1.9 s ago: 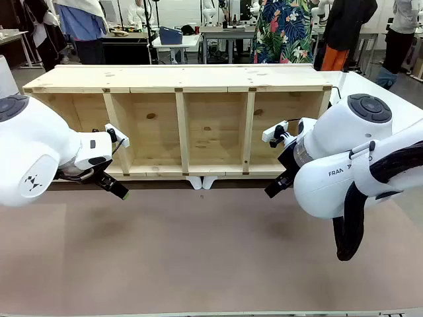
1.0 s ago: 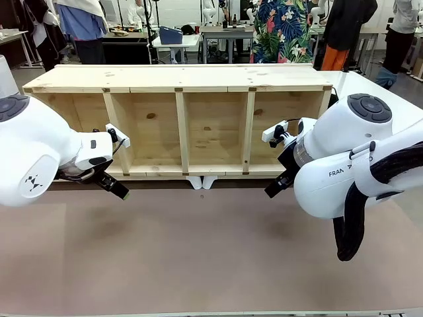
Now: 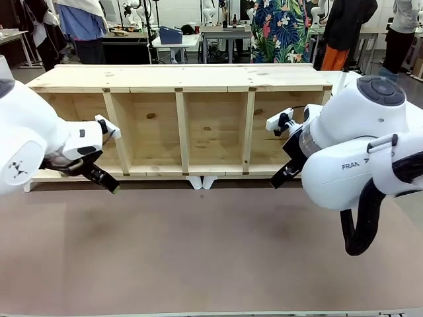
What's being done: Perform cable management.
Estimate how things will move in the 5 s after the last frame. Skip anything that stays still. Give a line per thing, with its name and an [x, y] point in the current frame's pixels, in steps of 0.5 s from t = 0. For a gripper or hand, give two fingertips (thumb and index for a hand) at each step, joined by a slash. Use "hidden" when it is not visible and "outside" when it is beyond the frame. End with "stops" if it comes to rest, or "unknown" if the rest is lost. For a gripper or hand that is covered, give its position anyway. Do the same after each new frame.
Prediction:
black power cable with plug: hidden hidden [348, 119] [347, 119] [325, 104] [289, 80] [251, 61] hidden [154, 46] [119, 46] [83, 45]
hand on the left: outside outside outside outside outside outside [249, 58]/[250, 63] [186, 56]/[182, 62] [145, 35]/[150, 42] [98, 28]/[98, 34] [51, 22]/[46, 26]
hand on the right: outside outside [344, 128]/[356, 127] [336, 123]/[344, 125] [313, 105]/[320, 108] [285, 81]/[292, 84] [251, 59]/[262, 64] outside outside outside outside
robot's left gripper: [118, 192]/[96, 178] [99, 170]/[73, 157] [77, 144]/[47, 131] [39, 124]/[3, 114] [11, 122]/outside stops
robot's right gripper: [296, 169]/[274, 185] [313, 153]/[286, 169] [339, 119]/[305, 134] [372, 103]/[332, 117] [378, 106]/[337, 118] stops

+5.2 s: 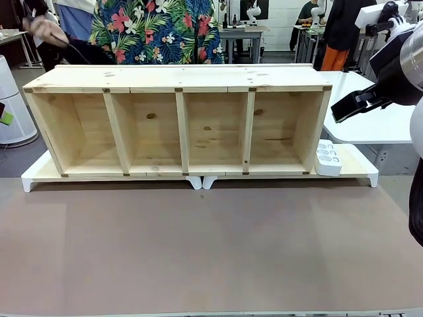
black power cable with plug: [69, 45] hidden hidden hidden hidden hidden [149, 190] [150, 193] [150, 200] [151, 207] [151, 207]

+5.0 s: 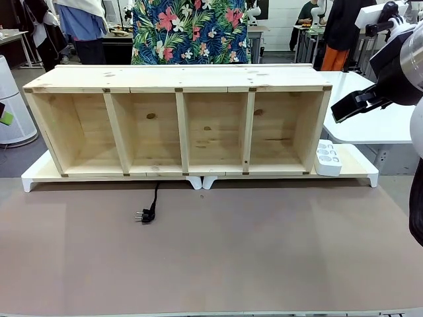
robot's right gripper: [378, 105]/[337, 118] [378, 105]/[337, 118] [351, 103]/[310, 118] [305, 104]/[265, 117] [253, 113]/[213, 122] [217, 135]/[177, 140] [201, 143]/[163, 145] [189, 159]/[154, 162] [191, 156]/[156, 158] [191, 156]/[156, 159] [163, 171]/[128, 171]

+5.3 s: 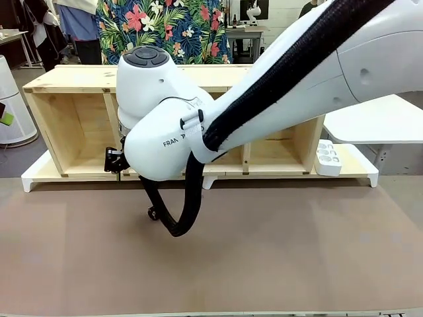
robot's right gripper: [156, 178]/[120, 178] [160, 190]/[127, 190] [164, 194]/[132, 197] [165, 200]/[135, 206] [166, 202]/[137, 209] [169, 203]/[140, 210] [167, 204]/[145, 209] [165, 206]/[143, 210] [162, 209]/[151, 210] [160, 208]/[156, 209] [160, 208]/[156, 209]

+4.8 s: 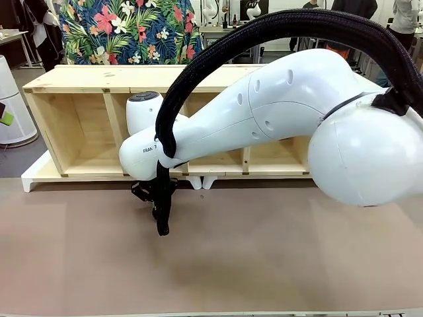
black power cable with plug: [158, 206] [158, 206] [158, 206] [158, 206] [158, 206] [159, 210] [162, 212] [163, 215] [172, 221] [183, 226] [185, 228]
robot's right gripper: [160, 208]/[156, 209] [160, 208]/[156, 209] [160, 208]/[155, 209] [160, 208]/[155, 209] [159, 208]/[155, 209] [161, 213]/[156, 214] [164, 215]/[159, 217] [165, 218]/[160, 219] [174, 227]/[169, 228] [192, 233]/[186, 235] [193, 233]/[187, 235]

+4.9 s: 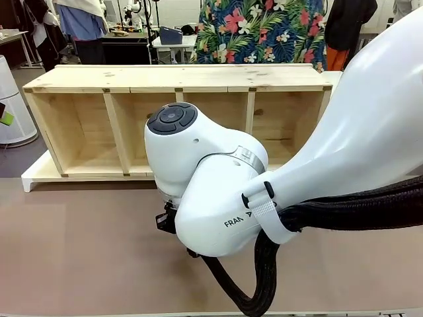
black power cable with plug: [185, 227] [185, 230] [191, 231] [209, 231] [224, 224] [238, 211] [253, 196] [264, 186] [270, 180] [272, 176] [272, 176]
robot's right gripper: [193, 234]/[187, 235] [193, 234]/[187, 235] [197, 256]/[192, 258] [231, 262]/[225, 264] [247, 250]/[241, 251] [263, 237]/[256, 237] [286, 214]/[280, 213] [311, 199]/[305, 199] [329, 188]/[323, 188] [329, 183]/[323, 183] [329, 183]/[323, 183]

